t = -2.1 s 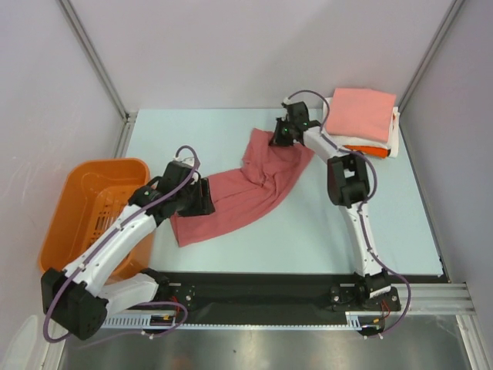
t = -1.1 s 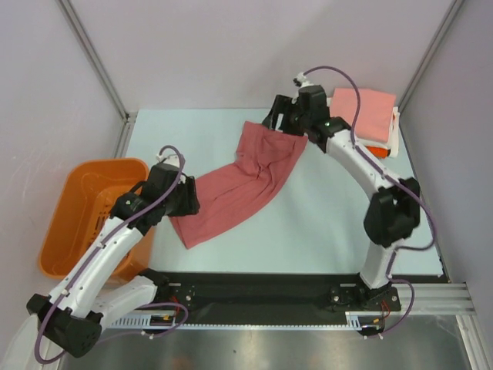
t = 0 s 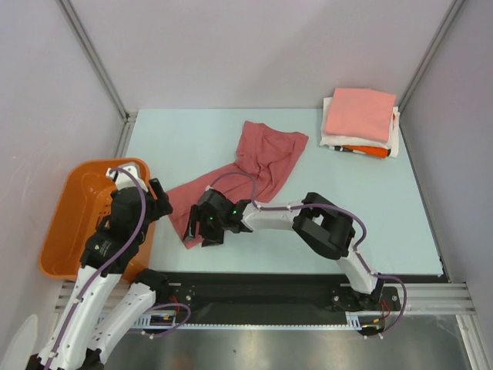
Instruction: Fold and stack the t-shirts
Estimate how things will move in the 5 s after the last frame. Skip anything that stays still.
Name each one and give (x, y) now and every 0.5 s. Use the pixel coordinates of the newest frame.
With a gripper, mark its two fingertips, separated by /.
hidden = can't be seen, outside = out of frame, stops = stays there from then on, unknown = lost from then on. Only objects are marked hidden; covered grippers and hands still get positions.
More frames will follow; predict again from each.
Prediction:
dusty red t-shirt: (242, 185) (243, 186) (250, 196) (263, 205) (263, 205) (263, 204) (263, 203) (265, 209) (266, 188) (266, 185) (266, 183)
robot's left gripper: (143, 201)/(166, 195) (143, 201)/(166, 194) (159, 202)/(180, 197) (200, 245)/(217, 243) (212, 280)/(226, 279) (224, 278)/(228, 278) (231, 263)/(231, 263) (222, 271)/(222, 271) (229, 218)/(229, 218) (234, 191)/(234, 191) (232, 193)/(237, 192)
robot's right gripper: (185, 241)/(203, 245) (194, 246)/(194, 246) (265, 261)/(265, 261) (300, 275)/(300, 275) (295, 278)/(295, 278) (295, 279)/(295, 279) (292, 270)/(292, 270) (300, 278)/(300, 278) (302, 228)/(302, 228) (297, 201)/(297, 201) (293, 198)/(295, 198)

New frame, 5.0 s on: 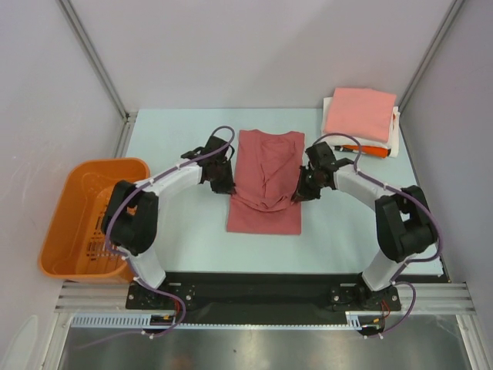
dusty red t-shirt: (266, 183) (266, 183) (266, 183) (266, 183) (266, 183) (266, 183) (265, 186) (267, 203) (269, 208) (270, 199) (271, 191)
robot's left gripper: (233, 193)/(235, 193) (208, 179)/(230, 176) (201, 221)/(223, 217) (214, 228)/(233, 223) (222, 229)/(235, 224) (229, 231)/(234, 230) (229, 234)/(229, 234) (229, 251)/(229, 251) (224, 242)/(224, 242) (231, 188)/(231, 188) (237, 166)/(237, 166)
robot's right gripper: (294, 199)/(294, 199) (279, 185)/(295, 187) (271, 212)/(294, 215) (289, 225)/(307, 232) (294, 232)/(299, 234) (294, 233)/(296, 234) (296, 232)/(296, 232) (301, 250)/(301, 250) (306, 242)/(306, 242) (309, 195)/(309, 195) (307, 175)/(307, 175)

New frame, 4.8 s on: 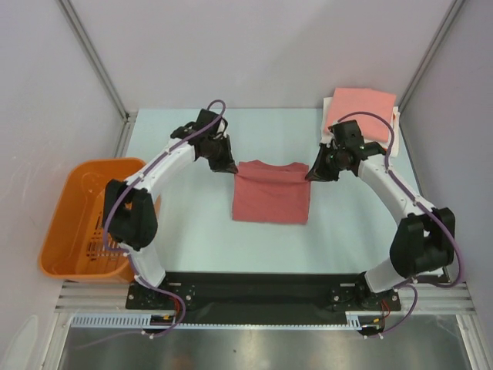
dusty red t-shirt: (271, 193) (272, 189) (272, 187) (272, 187) (272, 187) (273, 192) (274, 197) (274, 197) (274, 198) (280, 192) (300, 171)
robot's left gripper: (236, 171)/(236, 171) (240, 154)/(247, 151) (225, 156)/(238, 150) (224, 200)/(239, 196) (236, 206)/(241, 205) (232, 214)/(236, 213) (205, 210)/(228, 209) (191, 206)/(215, 207) (189, 207)/(214, 209) stops
robot's right gripper: (308, 178)/(308, 178) (304, 162)/(310, 165) (303, 161)/(324, 170) (294, 204)/(312, 212) (301, 213)/(304, 215) (307, 214)/(309, 215) (309, 191)/(329, 200) (306, 173)/(317, 180) (295, 173)/(302, 177) (300, 179)/(300, 179) (316, 137)/(316, 137)

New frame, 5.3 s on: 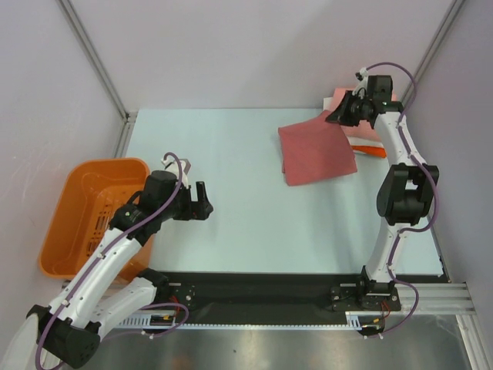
dusty red t-shirt: (317, 150) (343, 116) (354, 111) (361, 109) (361, 111) stops
robot's left gripper: (187, 207)/(211, 208) (187, 208)/(212, 209) (188, 209)/(212, 210) (188, 209)/(212, 210) (189, 210)/(212, 211) (189, 210)/(212, 211) (186, 207)/(210, 208) (184, 206)/(208, 206) (166, 191)/(193, 191) (156, 183)/(182, 181) (162, 183)/(188, 184)
robot's right gripper: (329, 120)/(329, 120) (356, 85)/(356, 85) (370, 84)/(370, 84) (389, 82)/(389, 82) (391, 90)/(391, 90) (399, 85)/(414, 101) (424, 54)/(441, 75) (342, 158)/(363, 170) (341, 182)/(362, 192) (333, 191)/(353, 200) (349, 189)/(371, 203)

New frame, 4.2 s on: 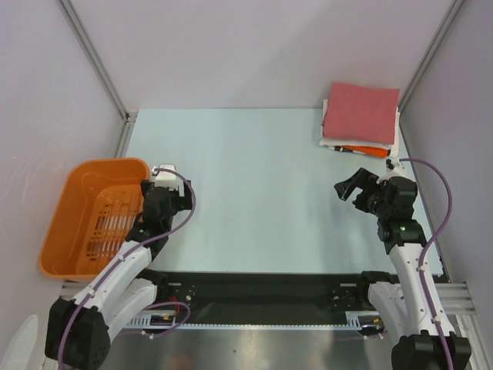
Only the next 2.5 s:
robot's right gripper: (337, 185)/(357, 195) (335, 190)/(356, 201) (350, 187)/(375, 197) (347, 187)/(372, 193) (340, 178)/(365, 181) (340, 180)/(364, 182)

